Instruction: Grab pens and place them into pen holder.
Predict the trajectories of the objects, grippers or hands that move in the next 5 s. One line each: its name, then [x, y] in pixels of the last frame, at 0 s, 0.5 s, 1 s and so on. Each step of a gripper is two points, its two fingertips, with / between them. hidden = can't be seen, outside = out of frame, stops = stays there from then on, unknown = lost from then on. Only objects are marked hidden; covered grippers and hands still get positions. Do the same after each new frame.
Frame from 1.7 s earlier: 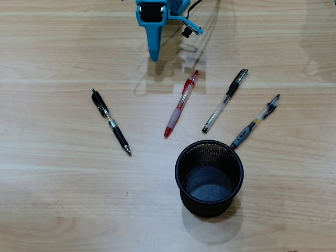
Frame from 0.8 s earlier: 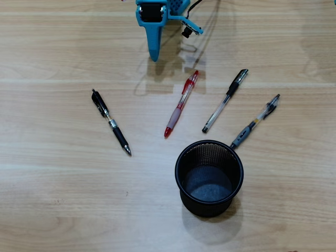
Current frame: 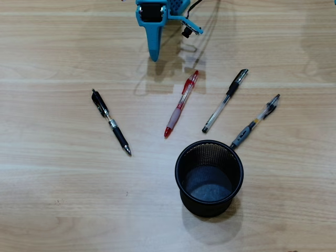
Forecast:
blue robot gripper: [154, 61]/[155, 59] [153, 49]/[154, 47] [151, 37]/[153, 36] [146, 30]/[148, 29] [134, 30]/[139, 30] [123, 36]/[129, 36] [112, 71]/[123, 69] [100, 106]/[116, 101] [101, 119]/[119, 113] [104, 124]/[124, 117] [113, 121]/[123, 116]

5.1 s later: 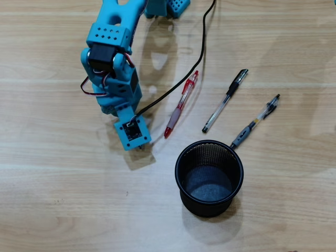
black retractable pen: [119, 119] [109, 96] [163, 103] [217, 109] [230, 145] [225, 177] [214, 187] stops
blue robot gripper: [115, 121]/[123, 117] [104, 99]/[114, 96] [156, 108]/[168, 103] [208, 117]/[221, 111] [223, 153]/[236, 148] [224, 180]/[240, 176] [216, 172]/[235, 166] [207, 140]/[222, 137] [198, 109]/[209, 107] [186, 93]/[197, 93] [171, 100]/[188, 101]

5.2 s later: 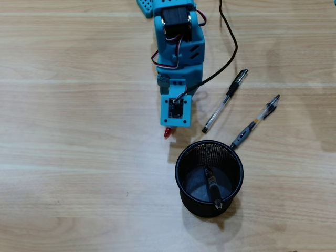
red pen: [182, 104] [182, 104] hidden hidden hidden [223, 104] [237, 138] [236, 162] [229, 173] [216, 187] [216, 187]
blue robot gripper: [169, 104]/[188, 105] [168, 108]/[188, 109] [175, 107]/[184, 109] [189, 103]/[200, 103] [203, 99]/[216, 98] [217, 110]/[232, 107] [233, 143]/[248, 140] [232, 168]/[246, 164] [222, 175]/[240, 170] [210, 161]/[238, 153] [207, 123]/[219, 121]

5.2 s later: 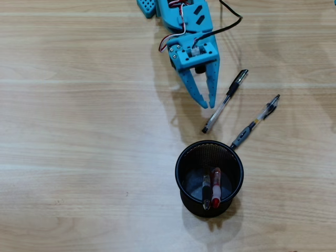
clear pen with black cap: [225, 101] [225, 101] [225, 101] [225, 101] [223, 99] [220, 97] hidden [239, 108] [246, 79] [240, 89] [238, 109]
blue robot gripper: [206, 108]/[212, 108] [213, 70]/[220, 69] [218, 83]/[229, 83] [216, 94]/[234, 96] [205, 101]/[229, 105] [210, 103]/[228, 106] [226, 105]/[235, 108] [235, 111]/[244, 113] [241, 87]/[252, 85] [236, 95]/[249, 92] [233, 115]/[249, 113]

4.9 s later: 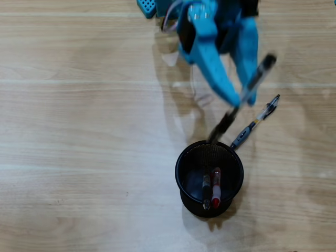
clear pen with black cap: [241, 100] [224, 144] [210, 179] stops
blue robot gripper: [237, 106]/[251, 105] [217, 151]/[239, 147] [207, 179]/[230, 174] [241, 138]/[247, 138] [288, 101]/[295, 100] [275, 102]/[286, 102] [256, 106]/[273, 108] [241, 110]/[265, 114] [241, 114]/[263, 118] [249, 118]/[264, 122] [256, 122]/[265, 124]

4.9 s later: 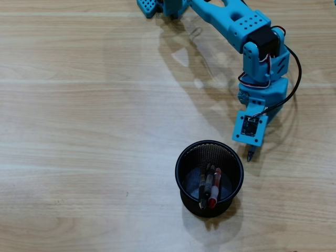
pen with gray grip: [260, 126] [259, 124] [252, 114] [250, 102] [248, 90] [246, 100] [241, 117] [234, 140] [226, 162] [225, 181] [225, 185]
blue robot gripper: [256, 122]/[265, 124] [255, 120]/[264, 122] [248, 111]/[259, 113] [243, 101]/[256, 100] [238, 91]/[253, 87] [231, 106]/[246, 101] [226, 125]/[241, 119] [222, 146]/[236, 141] [218, 168]/[231, 164] [204, 175]/[230, 168] [196, 120]/[208, 119]

